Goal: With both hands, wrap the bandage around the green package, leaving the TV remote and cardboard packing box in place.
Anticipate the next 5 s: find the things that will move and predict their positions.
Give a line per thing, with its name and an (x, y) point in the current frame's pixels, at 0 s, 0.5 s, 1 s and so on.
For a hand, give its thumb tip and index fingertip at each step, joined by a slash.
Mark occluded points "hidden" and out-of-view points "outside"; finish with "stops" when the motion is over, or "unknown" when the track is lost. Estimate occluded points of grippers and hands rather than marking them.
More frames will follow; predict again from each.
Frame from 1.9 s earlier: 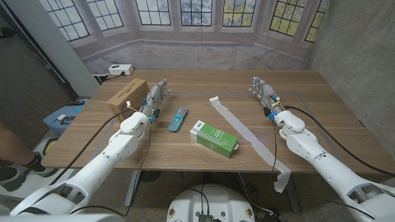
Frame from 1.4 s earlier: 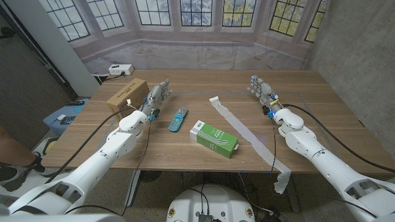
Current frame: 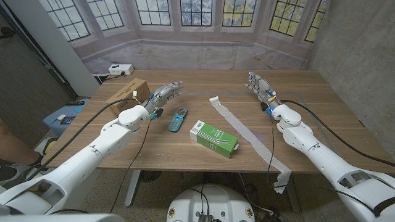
left robot hand: (181, 93)/(182, 83) (185, 93)/(186, 83) (189, 93)/(190, 84) (193, 93)/(194, 84) (192, 99)/(197, 89) (191, 105)/(198, 92) (190, 111)/(200, 97) (188, 117)/(202, 102) (188, 121)/(203, 105) (189, 124)/(204, 109) (190, 128)/(203, 111)

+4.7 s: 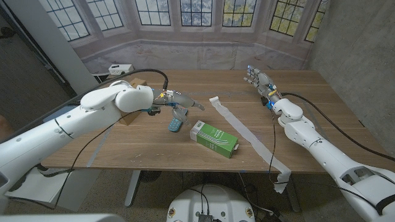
left robot hand: (189, 125)/(204, 110) (191, 129)/(203, 111) (192, 133)/(204, 113) (193, 136)/(204, 116) (194, 137)/(204, 118) (194, 139)/(205, 119) stops
right robot hand: (244, 78)/(249, 66) (243, 81)/(248, 68) (243, 84)/(248, 72) (244, 86)/(248, 73) (244, 87)/(248, 75) (244, 89)/(248, 77) (244, 90)/(248, 78) (244, 91)/(248, 80) stops

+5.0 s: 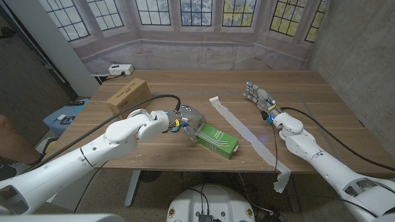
green package: (214, 139) (214, 138) (212, 133) (210, 129) (209, 125) (207, 122) (204, 121) (201, 120) (199, 118) stops
left robot hand: (196, 141)/(206, 122) (195, 139)/(204, 121) (193, 134)/(201, 116) (192, 131)/(198, 113) (190, 128)/(196, 110) (188, 127)/(193, 108) (186, 126)/(190, 107) (183, 125)/(187, 106) (182, 125)/(185, 105) stops
right robot hand: (243, 94)/(248, 83) (242, 93)/(246, 81) (239, 91)/(243, 80) (236, 89)/(237, 78) (232, 87)/(231, 76) (227, 86)/(224, 76) (222, 84)/(216, 77) (215, 83)/(209, 78) (207, 84)/(205, 78) (206, 87)/(201, 81) (208, 90)/(204, 84)

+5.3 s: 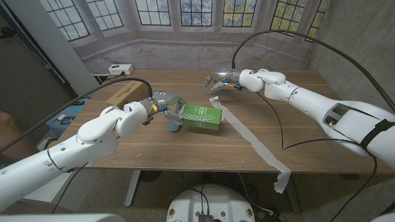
right robot hand: (209, 93)/(206, 86) (212, 95)/(209, 91) (215, 97)/(211, 95) (215, 99)/(211, 97) (215, 100)/(211, 98) (215, 100)/(212, 98) (216, 100)/(213, 99) (216, 100)/(213, 98) (215, 97)/(214, 95) (215, 94)/(214, 91) (213, 90)/(211, 88)

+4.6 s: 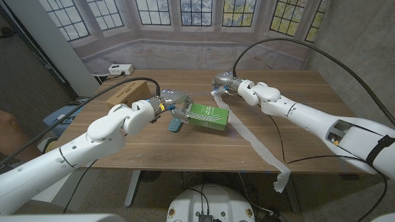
green package: (206, 117) (206, 115) (207, 113) (209, 110) (211, 109) stops
white bandage strip: (251, 139) (249, 137) (246, 134) (243, 132) (239, 132) (235, 131) (232, 131) (232, 129) (231, 128) stops
left robot hand: (188, 121)/(193, 102) (188, 120)/(193, 101) (189, 118)/(193, 99) (193, 115)/(195, 97) (194, 115)/(196, 96) stops
right robot hand: (214, 93)/(213, 91) (212, 89)/(210, 87) (209, 86)/(208, 83) (207, 83)/(206, 80) (204, 80)/(203, 77) (201, 77)/(201, 74) (198, 74)/(198, 71) (198, 71)/(198, 68) (197, 69)/(198, 66) (196, 67)/(197, 64) (195, 64)/(196, 61)

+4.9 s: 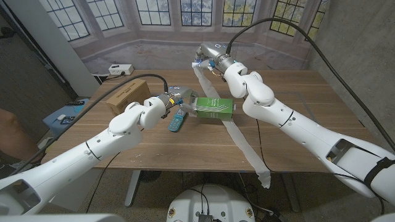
green package: (212, 108) (211, 106) (211, 103) (212, 102) (212, 101) (213, 99) (215, 96) (216, 94) (216, 92) (216, 89) (217, 88)
white bandage strip: (231, 126) (229, 123) (228, 121) (226, 119) (226, 119) (226, 118) (228, 118) (229, 118) (228, 117) stops
left robot hand: (196, 113)/(197, 95) (196, 111)/(197, 93) (196, 109)/(196, 92) (196, 108)/(197, 91) (197, 107)/(197, 89) (198, 105)/(198, 88) (200, 102)/(200, 85) (201, 99)/(201, 83) (201, 97)/(201, 81) (202, 95)/(202, 78) (203, 93)/(203, 76)
right robot hand: (196, 65)/(196, 62) (194, 61)/(195, 57) (192, 57)/(193, 53) (191, 55)/(192, 51) (192, 55)/(193, 51) (194, 56)/(195, 52) (196, 59)/(197, 55) (198, 62)/(199, 58) (199, 64)/(201, 60) (202, 70)/(203, 65) (203, 74)/(204, 69)

